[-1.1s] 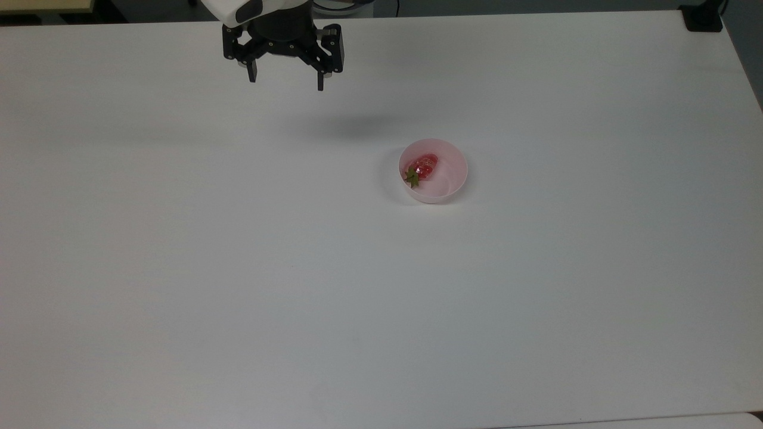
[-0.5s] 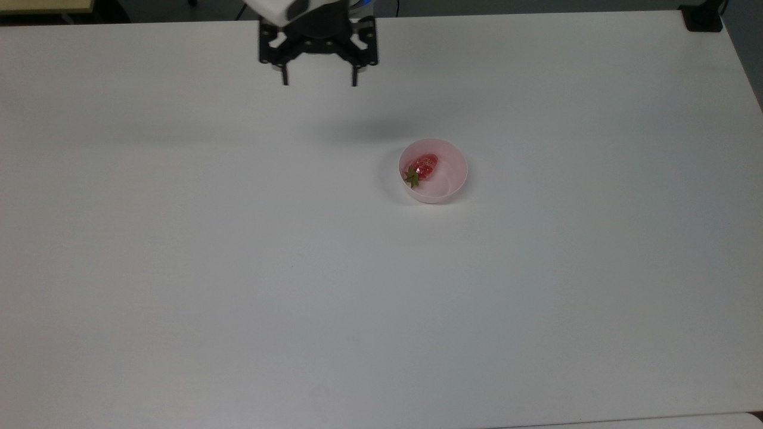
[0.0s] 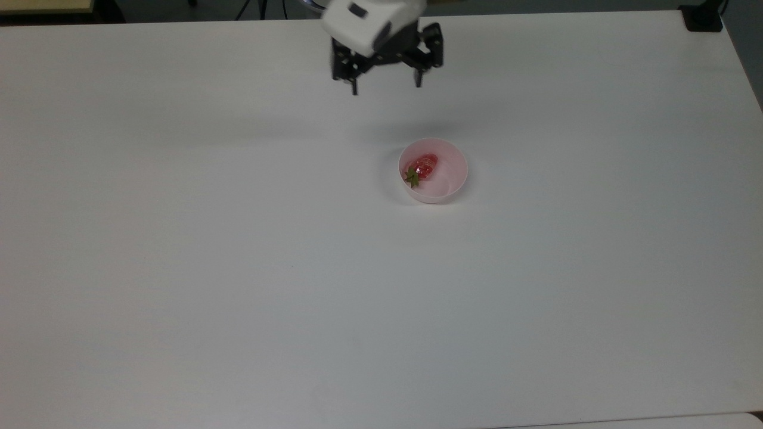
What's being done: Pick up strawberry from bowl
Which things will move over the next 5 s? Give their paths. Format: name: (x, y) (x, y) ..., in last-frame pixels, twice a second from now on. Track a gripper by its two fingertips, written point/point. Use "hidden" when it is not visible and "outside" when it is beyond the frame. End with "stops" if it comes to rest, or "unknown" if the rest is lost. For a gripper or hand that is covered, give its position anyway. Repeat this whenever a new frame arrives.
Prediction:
red strawberry: (420, 169) (420, 169) (420, 169) (419, 169) (417, 170) (425, 171) (417, 153) (380, 110) (311, 80) (258, 99) (278, 165)
gripper: (360, 90)/(418, 82) (401, 138)/(452, 133) (412, 164)/(457, 161) (411, 165)/(455, 163) (411, 171)/(445, 168) (414, 172)/(436, 170) (409, 163)/(432, 160) (374, 108)/(400, 104) (294, 84)/(321, 78) (241, 110)/(268, 104) (265, 163)/(289, 157)

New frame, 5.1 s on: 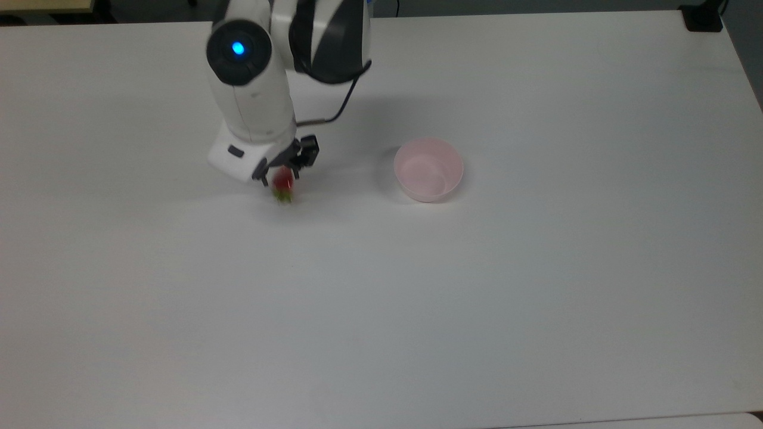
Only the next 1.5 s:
gripper: (267, 183)/(294, 176) (253, 192)/(304, 180) (202, 111)/(266, 109) (224, 59)/(290, 58)

